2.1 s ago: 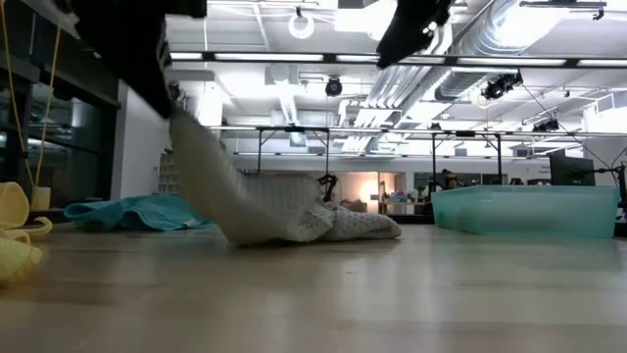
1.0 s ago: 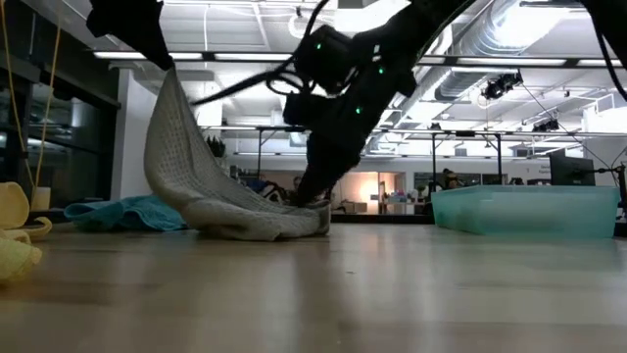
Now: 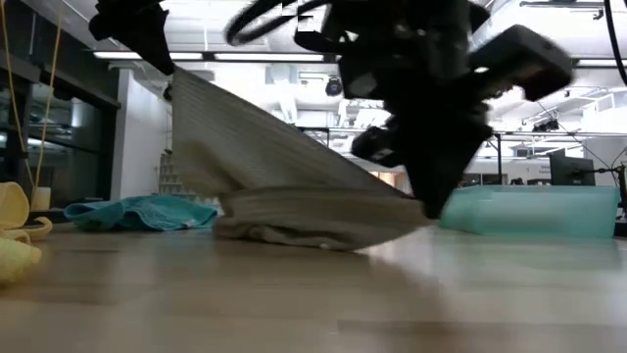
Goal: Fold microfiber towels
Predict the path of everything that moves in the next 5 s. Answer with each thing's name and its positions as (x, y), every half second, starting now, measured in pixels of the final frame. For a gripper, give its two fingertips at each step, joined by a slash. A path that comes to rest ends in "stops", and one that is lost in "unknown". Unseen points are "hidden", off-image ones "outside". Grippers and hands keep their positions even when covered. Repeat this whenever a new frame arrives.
gray waffle-weave towel: (276, 183) (266, 196) (268, 197) (268, 197) (268, 197) (268, 197) (268, 197) (272, 171) (280, 116) (326, 123) (327, 163)
robot's left gripper: (170, 74)/(170, 74) (174, 72)/(174, 72) (180, 71)/(180, 71) (180, 72)/(180, 72) (180, 72)/(180, 72) (180, 72)/(180, 72) (180, 72)/(180, 72) (184, 69)/(184, 69) outside outside (212, 81)/(212, 81)
robot's right gripper: (427, 217)/(426, 218) (595, 171)/(580, 174) (448, 123)/(447, 131) (388, 194)/(406, 212) (366, 225)/(388, 229) (389, 234)/(409, 237) (390, 236)/(400, 237) (396, 210)/(396, 210) (403, 87)/(403, 87) (403, 31)/(403, 31) (438, 70)/(438, 70)

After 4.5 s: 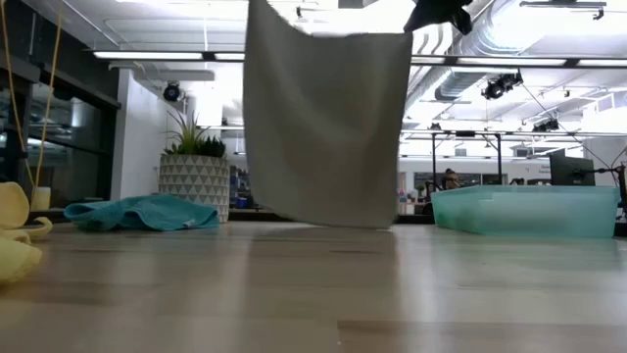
gray waffle-weave towel: (326, 123) (327, 163) (330, 191) (337, 168) (338, 136) (332, 151) (321, 220) (318, 192) (326, 199) (340, 223) (343, 226)
robot's left gripper: outside (212, 81)/(212, 81) (24, 95)/(24, 95) (174, 80)/(174, 80) (242, 32)/(242, 32) (209, 23)/(209, 23) (58, 173)/(58, 173) outside (77, 106)/(77, 106) (168, 167)/(168, 167) (180, 175)/(180, 175)
robot's right gripper: (403, 31)/(403, 31) (438, 70)/(438, 70) (517, 112)/(517, 112) (476, 96)/(476, 96) (425, 38)/(425, 38) (440, 50)/(440, 50) (522, 135)/(522, 135) outside (561, 115)/(561, 115) (473, 159)/(473, 159) (475, 173)/(475, 173)

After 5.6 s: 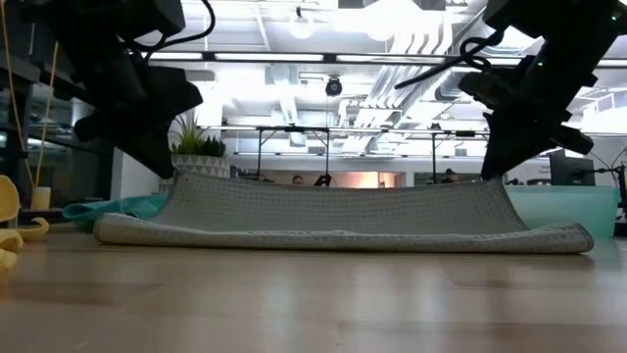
gray waffle-weave towel: (343, 222) (341, 234) (341, 236) (341, 236) (341, 236) (339, 237) (337, 238) (332, 237) (339, 214) (345, 212) (347, 221)
robot's left gripper: (169, 177)/(169, 177) (157, 179)/(164, 179) (160, 148)/(166, 131) (128, 203)/(105, 204) (115, 246)/(87, 256) (114, 246)/(86, 257) (108, 248)/(83, 258) (83, 249)/(82, 249) (76, 181)/(76, 181) (150, 178)/(150, 178) (163, 200)/(163, 200)
robot's right gripper: (485, 180)/(485, 180) (476, 176)/(488, 181) (464, 114)/(474, 138) (501, 139)/(492, 160) (513, 139)/(495, 160) (590, 243)/(539, 236) (601, 263)/(573, 257) (596, 253)/(595, 253) (584, 172)/(583, 172) (532, 183)/(532, 183) (516, 205)/(516, 205)

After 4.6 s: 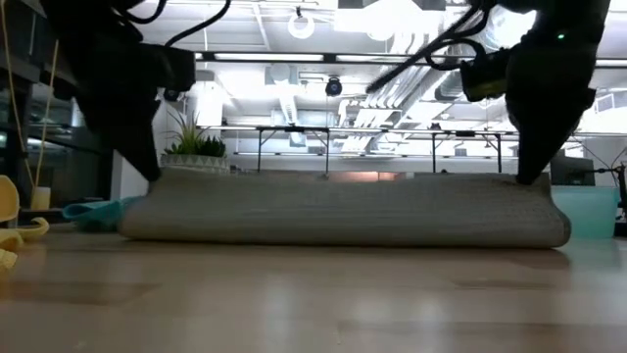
gray waffle-weave towel: (346, 213) (347, 224) (342, 229) (340, 231) (340, 231) (347, 231) (356, 231) (365, 231) (426, 221) (444, 215) (418, 215)
robot's left gripper: (154, 180)/(154, 180) (158, 209)/(158, 209) (152, 221)/(153, 222) (163, 192)/(166, 198) (153, 164)/(154, 158) (150, 179)/(155, 168) (156, 178)/(165, 168) (157, 178)/(167, 167) (201, 159)/(214, 142) (248, 244)/(248, 243) (277, 244)/(277, 244)
robot's right gripper: (524, 184)/(524, 184) (518, 211)/(518, 211) (511, 212)/(512, 212) (506, 202)/(513, 198) (561, 173)/(564, 180) (523, 208)/(559, 235) (482, 227)/(519, 254) (511, 246)/(514, 247) (581, 193)/(581, 193) (537, 163)/(537, 163) (434, 154)/(434, 154)

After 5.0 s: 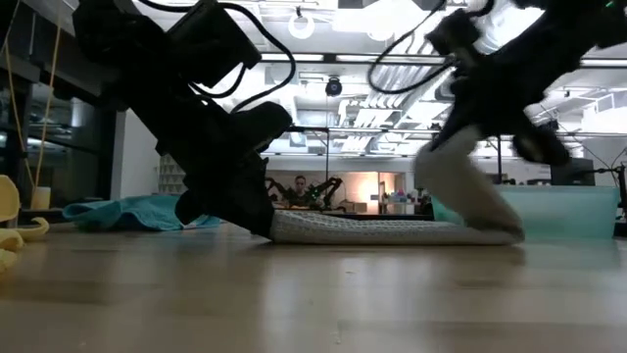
gray waffle-weave towel: (418, 215) (384, 213) (370, 217) (365, 220) (361, 223) (361, 223) (359, 225) (356, 225) (351, 225) stops
robot's left gripper: (277, 244)/(277, 244) (276, 245)/(276, 245) (277, 245)/(277, 245) (263, 242)/(263, 242) (274, 125)/(274, 125) (307, 177)/(307, 177) (299, 230)/(299, 230) (295, 196)/(295, 196) (257, 120)/(257, 120) (252, 112)/(252, 112) (251, 113)/(251, 113)
robot's right gripper: (434, 154)/(434, 154) (329, 167)/(329, 167) (307, 182)/(312, 187) (310, 145)/(335, 177) (400, 145)/(419, 163) (408, 201)/(409, 202) (431, 216)/(432, 216) (445, 169)/(445, 169) (461, 154)/(486, 180) (427, 205)/(467, 240) (394, 212)/(433, 250)

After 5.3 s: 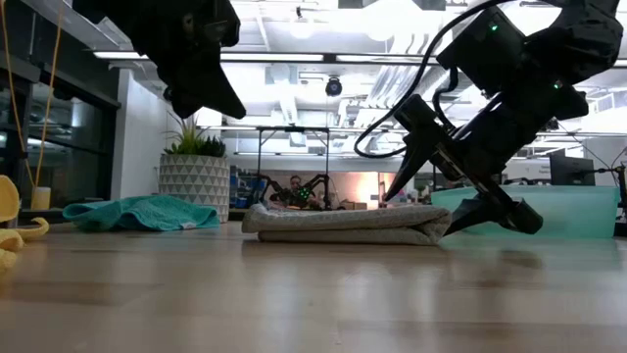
gray waffle-weave towel: (348, 225) (357, 225) (390, 191) (421, 166) (437, 169) (454, 173) (468, 177) (489, 189) (505, 200) stops
robot's left gripper: (243, 118)/(243, 118) (256, 36)/(256, 36) outside outside stops
robot's right gripper: (393, 220)/(433, 255) (425, 245)/(428, 247) (440, 179)/(441, 179) (433, 116)/(433, 116) (447, 125)/(447, 125) (485, 144)/(485, 144) (502, 160)/(502, 160) (521, 177)/(521, 177) (528, 185)/(529, 185) (536, 185)/(552, 179) (498, 165)/(517, 161)

